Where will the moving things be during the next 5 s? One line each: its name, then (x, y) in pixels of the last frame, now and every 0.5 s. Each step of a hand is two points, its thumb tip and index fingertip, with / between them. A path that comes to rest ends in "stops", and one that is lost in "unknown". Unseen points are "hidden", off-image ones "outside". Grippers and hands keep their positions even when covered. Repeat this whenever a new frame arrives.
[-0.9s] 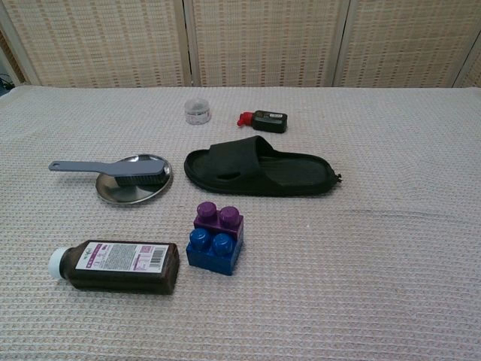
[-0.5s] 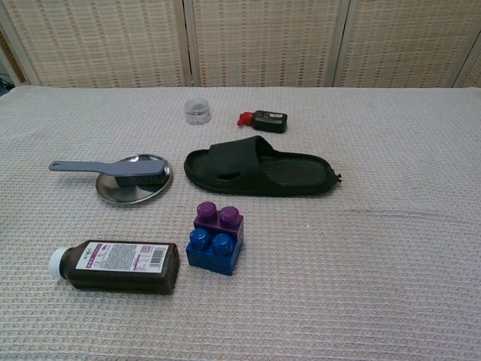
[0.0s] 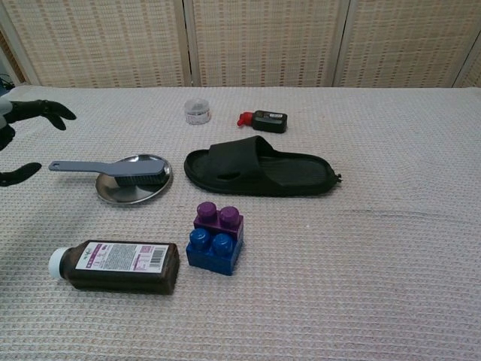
grey scrubbing brush: (113, 170) (113, 170) (113, 170) (113, 170) (112, 171) (113, 166) (127, 151) (145, 142) (168, 145) (190, 150) (182, 151)
left hand: (39, 165)/(74, 117) (86, 175)/(112, 135) (119, 182)/(139, 151) (125, 183)/(144, 155) (129, 182)/(142, 159) (131, 177)/(144, 154) (144, 161)/(158, 138) (161, 154)/(175, 129) (185, 155)/(198, 132) (203, 161)/(219, 137) (197, 163)/(212, 140)
right hand: outside outside outside outside outside outside (367, 182)/(322, 153) (351, 188)/(308, 164) (339, 200)/(296, 178) (341, 204)/(296, 182) (345, 204)/(299, 183)

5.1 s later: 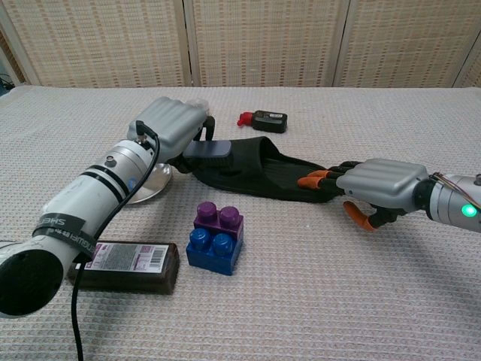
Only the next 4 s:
grey scrubbing brush: (179, 151) (191, 155) (190, 156) (167, 151) (133, 151) (108, 168) (113, 168) (116, 167) (116, 167)
left hand: (195, 163)/(209, 140) (207, 168)/(221, 144) (205, 169)/(219, 144) (185, 163)/(198, 139) (152, 163)/(165, 139) (124, 181)/(138, 159) (122, 178)/(139, 153) (123, 169)/(145, 134) outside
right hand: (346, 204)/(300, 183) (347, 205)/(300, 183) (349, 205)/(302, 183) (351, 204)/(304, 181) (355, 195)/(308, 157) (364, 167)/(315, 108) (371, 171)/(320, 111) (382, 171)/(328, 108) outside

